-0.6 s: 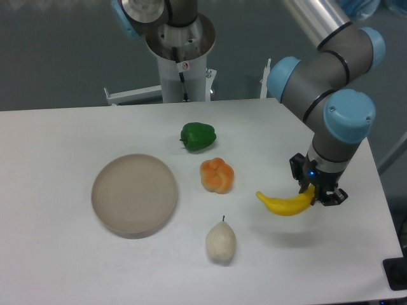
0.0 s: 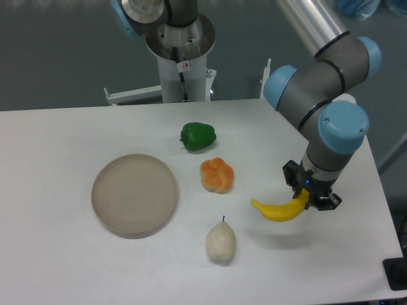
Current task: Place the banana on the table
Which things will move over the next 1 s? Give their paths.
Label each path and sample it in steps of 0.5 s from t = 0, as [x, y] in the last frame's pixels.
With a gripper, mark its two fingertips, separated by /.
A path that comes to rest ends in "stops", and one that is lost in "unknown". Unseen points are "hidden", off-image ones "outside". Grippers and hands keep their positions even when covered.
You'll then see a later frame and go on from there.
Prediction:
yellow banana: [282, 210] [269, 216] [256, 216]
robot gripper: [297, 196]/[308, 207] [284, 202]/[295, 213] [269, 202]/[281, 215]

